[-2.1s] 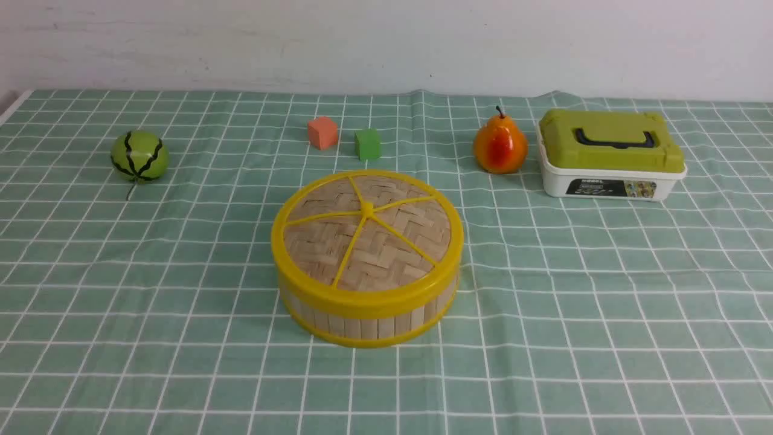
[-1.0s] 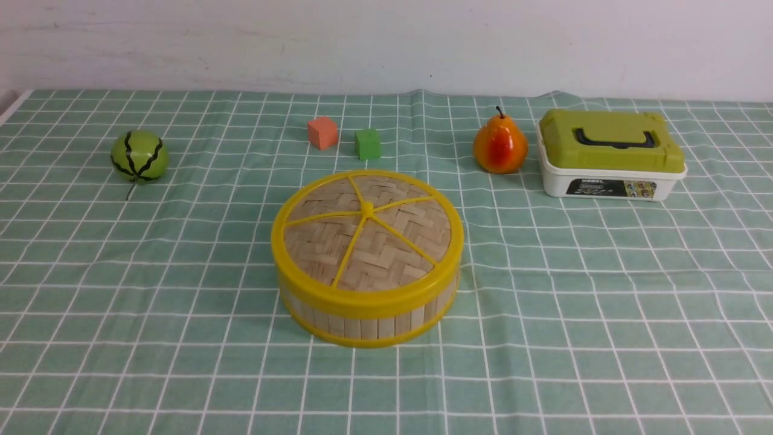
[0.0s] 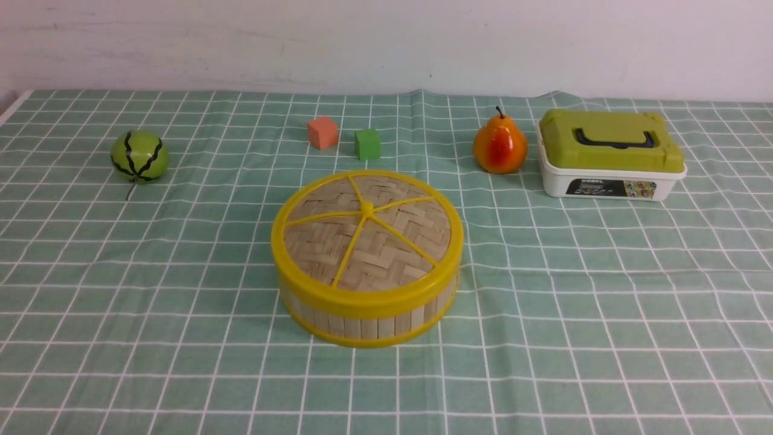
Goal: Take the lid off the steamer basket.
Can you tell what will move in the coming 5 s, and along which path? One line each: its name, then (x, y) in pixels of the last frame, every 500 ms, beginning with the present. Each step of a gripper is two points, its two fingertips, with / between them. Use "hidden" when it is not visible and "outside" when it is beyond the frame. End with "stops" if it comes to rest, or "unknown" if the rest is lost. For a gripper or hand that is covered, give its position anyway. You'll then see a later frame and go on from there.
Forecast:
robot's left gripper: outside outside/(35, 419) outside (151, 275)/(151, 274) (277, 207)/(277, 207) (346, 202)/(358, 203) (357, 210)/(383, 211) (357, 203)/(380, 205) stops

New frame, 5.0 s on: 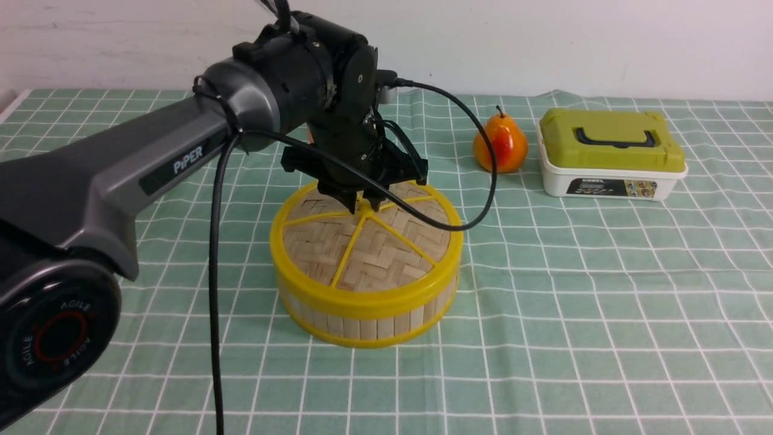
yellow-rimmed woven steamer lid: (367, 240) (367, 240) (363, 243) (330, 202) (237, 123) (104, 320) (161, 312) (163, 319) stops
robot's left gripper: (357, 202)/(380, 204) (354, 209)/(376, 211) (360, 209)/(371, 210) (351, 152)/(363, 153) (220, 72)/(234, 74) (97, 270)/(112, 269) (156, 280)/(168, 279) (149, 278)/(182, 272) (90, 154)/(95, 153) (19, 224)/(19, 224) (71, 403)/(71, 403)

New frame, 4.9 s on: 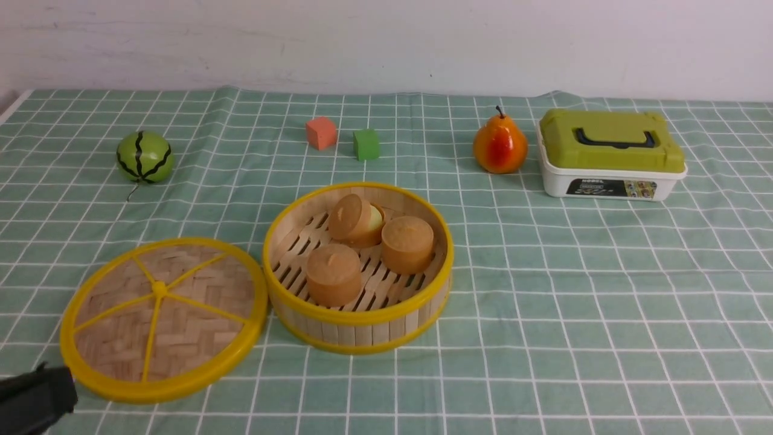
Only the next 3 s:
robot's left gripper: (69, 384)/(69, 384) outside outside outside outside stops

